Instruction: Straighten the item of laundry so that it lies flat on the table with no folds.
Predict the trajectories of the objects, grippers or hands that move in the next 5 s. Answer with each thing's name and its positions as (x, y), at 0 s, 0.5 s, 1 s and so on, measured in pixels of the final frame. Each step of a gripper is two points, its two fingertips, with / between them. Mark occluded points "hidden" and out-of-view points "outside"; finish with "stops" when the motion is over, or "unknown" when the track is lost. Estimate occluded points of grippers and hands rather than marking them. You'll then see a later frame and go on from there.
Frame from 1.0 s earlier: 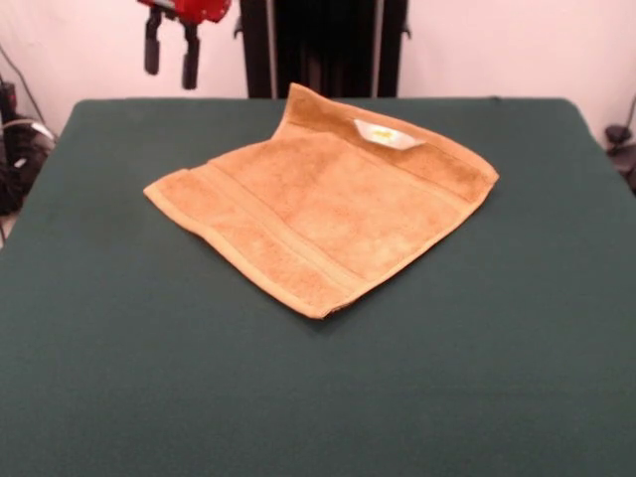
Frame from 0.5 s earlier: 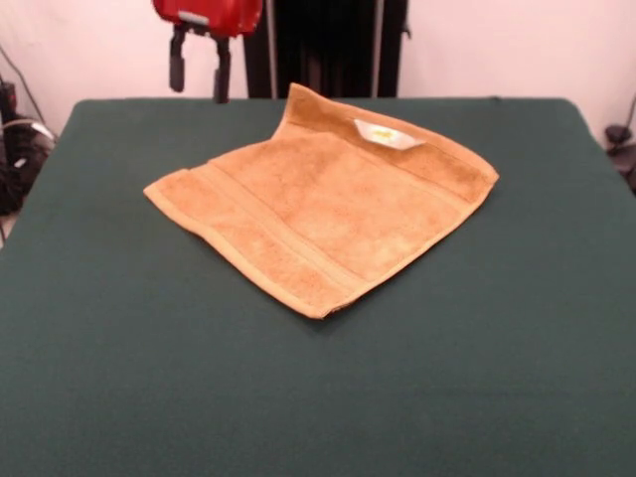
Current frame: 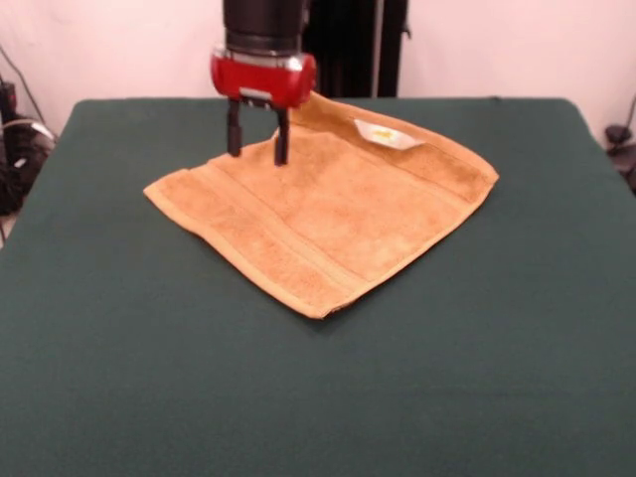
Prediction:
orange towel: (325, 200) (325, 200) (325, 200) (325, 200) (323, 203) (321, 204) (319, 208) (293, 238) (260, 272) (240, 290) (237, 292)
gripper: (276, 165)/(243, 158) (295, 195)/(271, 191) (286, 208)/(286, 208) (269, 239)/(269, 239) (252, 269)/(252, 269) (252, 270)/(252, 270) (249, 274)/(249, 274) (222, 312)/(222, 312) (164, 352)/(164, 352) (125, 361)/(125, 361) (91, 311)/(91, 311)

